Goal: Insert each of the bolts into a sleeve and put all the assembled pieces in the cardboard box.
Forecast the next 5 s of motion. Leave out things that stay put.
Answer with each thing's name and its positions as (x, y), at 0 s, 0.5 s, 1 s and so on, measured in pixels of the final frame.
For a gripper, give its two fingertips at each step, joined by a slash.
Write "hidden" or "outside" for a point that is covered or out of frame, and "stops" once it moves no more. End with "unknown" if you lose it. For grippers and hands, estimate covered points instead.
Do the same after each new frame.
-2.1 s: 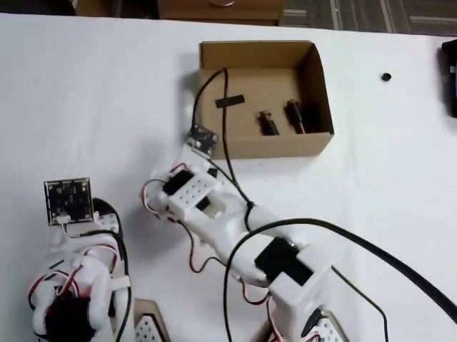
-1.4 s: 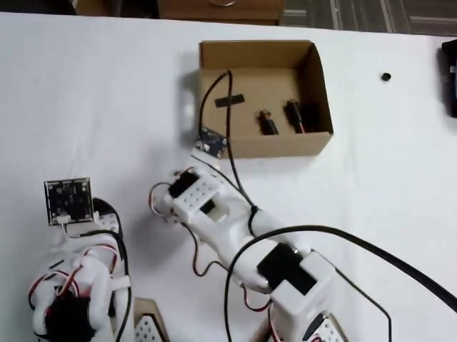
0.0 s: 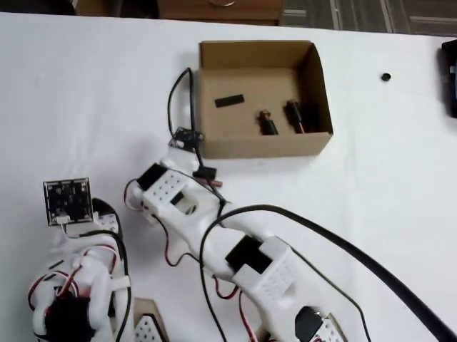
black sleeve: (190, 209) (190, 208) (200, 188) (213, 164) (226, 140) hidden hidden hidden hidden hidden hidden
left gripper: (93, 200)/(99, 200) (93, 200)/(99, 200) (104, 199)/(110, 199) (119, 198)/(124, 198) (133, 197)/(139, 197) (163, 202)/(169, 205) (181, 213)/(190, 217) (187, 219)/(204, 227) (193, 208)/(214, 217) (197, 202)/(219, 210) (200, 206)/(225, 213)
right gripper: (193, 200)/(181, 213) (192, 200)/(182, 210) (204, 180)/(193, 189) (218, 156)/(206, 162) (233, 131)/(220, 136) (332, 117)/(318, 116) (413, 145)/(400, 139) (443, 164)/(431, 155) (455, 172)/(444, 163) stops

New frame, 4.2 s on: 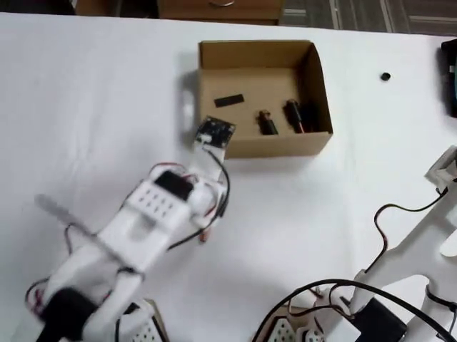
copper bolt: (210, 217) (210, 217) (210, 217) (211, 204) (211, 184) (204, 170) (192, 167) (186, 170) (197, 165) (202, 172) (207, 179)
black sleeve: hidden hidden hidden hidden (397, 153) (350, 184) (294, 209) (253, 222) (222, 231) (221, 226) (219, 222)
left gripper: (194, 199)/(216, 207) (198, 204)/(221, 211) (203, 207)/(222, 213) (207, 194)/(219, 197) (208, 170)/(219, 174) (202, 154)/(214, 158) (186, 153)/(200, 157) (178, 160)/(192, 164) (186, 153)/(200, 155) (191, 161)/(205, 162) (195, 168)/(209, 169)
right gripper: (455, 172)/(444, 163) (455, 172)/(444, 163) (455, 172)/(444, 163) (438, 168)/(425, 160) (409, 162)/(394, 156) (358, 189)/(341, 186) (303, 211)/(286, 214) (262, 223)/(245, 230) (231, 228)/(215, 239) (229, 223)/(214, 234) (228, 218)/(212, 229)

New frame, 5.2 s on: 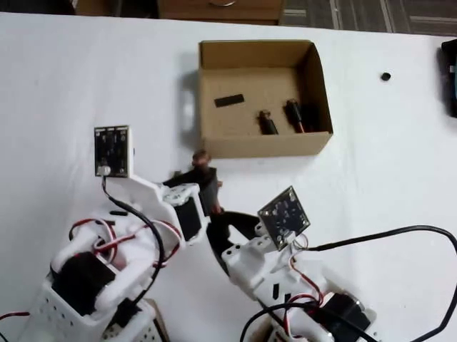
copper bolt: (208, 182) (209, 186) (213, 191) (228, 197) (248, 186) (268, 176) (250, 126) (246, 105) hidden hidden hidden
black sleeve: (218, 220) (217, 210) (217, 201) (227, 194) (247, 183) (267, 172) (248, 120) hidden hidden hidden hidden
bolt with black sleeve: (268, 125) (268, 125) (268, 125) (268, 125) (268, 125) (268, 125) hidden hidden hidden (284, 124) (284, 124)
left gripper: (197, 171)/(211, 172) (199, 177)/(214, 178) (203, 183)/(219, 186) (208, 181)/(227, 189) (186, 154)/(215, 160) (165, 127)/(203, 130) (154, 179)/(163, 182) (141, 210)/(150, 213) (137, 217)/(146, 219) (137, 217)/(146, 219) (131, 218)/(140, 220)
right gripper: (227, 216)/(211, 227) (225, 206)/(211, 217) (225, 197)/(211, 208) (235, 192)/(221, 201) (255, 181)/(239, 186) (275, 171)/(258, 172) (256, 120)/(241, 124) (252, 99)/(238, 102) (260, 108)/(246, 111) (267, 114)/(248, 117) (257, 114)/(239, 121)

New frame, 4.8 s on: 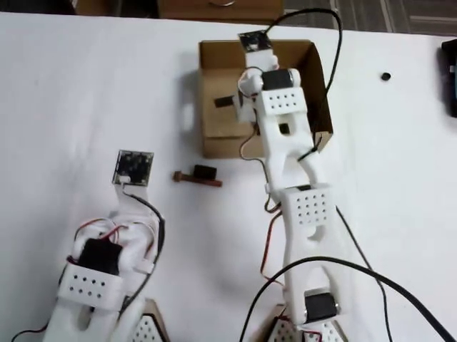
black sleeve: (205, 172) hidden hidden hidden hidden hidden hidden hidden (202, 177) (199, 179) (196, 182)
left gripper: (137, 217)/(146, 219) (123, 219)/(131, 221) (109, 221)/(117, 222) (97, 223)/(106, 223) stops
right gripper: (266, 107)/(243, 111) (245, 124)/(232, 135) (224, 141)/(222, 158) (207, 155)/(213, 177) (204, 155)/(210, 177) (201, 155)/(207, 177) (199, 160)/(201, 181) (200, 157)/(200, 179) (202, 159)/(202, 180) (201, 166)/(200, 184) (198, 173)/(197, 186)

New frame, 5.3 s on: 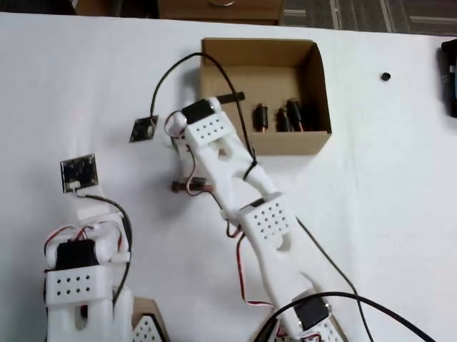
black sleeve: (196, 182) (202, 163) hidden hidden hidden hidden hidden hidden hidden hidden hidden
left gripper: (97, 223)/(106, 223) (99, 207)/(108, 204) (114, 184)/(128, 172) (162, 173)/(180, 160) (169, 179)/(186, 164) (170, 183)/(186, 168) (172, 190)/(188, 174) (173, 191)/(189, 175) (174, 193)/(189, 177) (174, 194)/(188, 178) (173, 194)/(186, 180)
right gripper: (197, 175)/(196, 187) (202, 157)/(202, 169) (258, 118)/(251, 128) (285, 115)/(276, 125) (300, 115)/(291, 124) (297, 115)/(288, 124) stops

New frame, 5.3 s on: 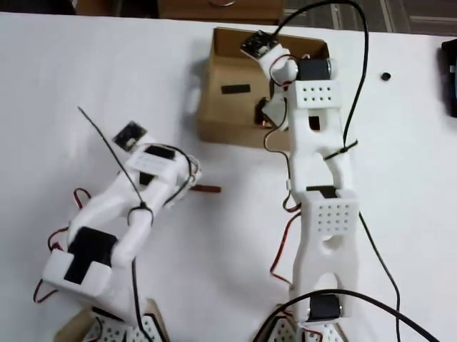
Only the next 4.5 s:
copper bolt: (196, 187) (201, 190) (207, 192) (209, 197) (203, 201) (195, 179) (180, 177) (164, 175) (184, 195) (215, 177)
black sleeve: hidden hidden hidden hidden hidden hidden hidden hidden (289, 201) (282, 226)
left gripper: (172, 194)/(185, 180) (177, 194)/(189, 181) (183, 195)/(194, 182) (193, 198)/(202, 187) (191, 193)/(199, 187) (184, 170)/(194, 165) (171, 164)/(183, 163) (158, 158)/(171, 161) (178, 183)/(193, 186) (207, 159)/(223, 162)
right gripper: (293, 116)/(284, 125) (293, 116)/(284, 125) (293, 116)/(283, 125) (293, 116)/(283, 125) (293, 116)/(284, 125) (296, 118)/(287, 126) (311, 129)/(298, 135) (326, 140)/(310, 143) (303, 191)/(286, 197) (291, 226)/(274, 231)

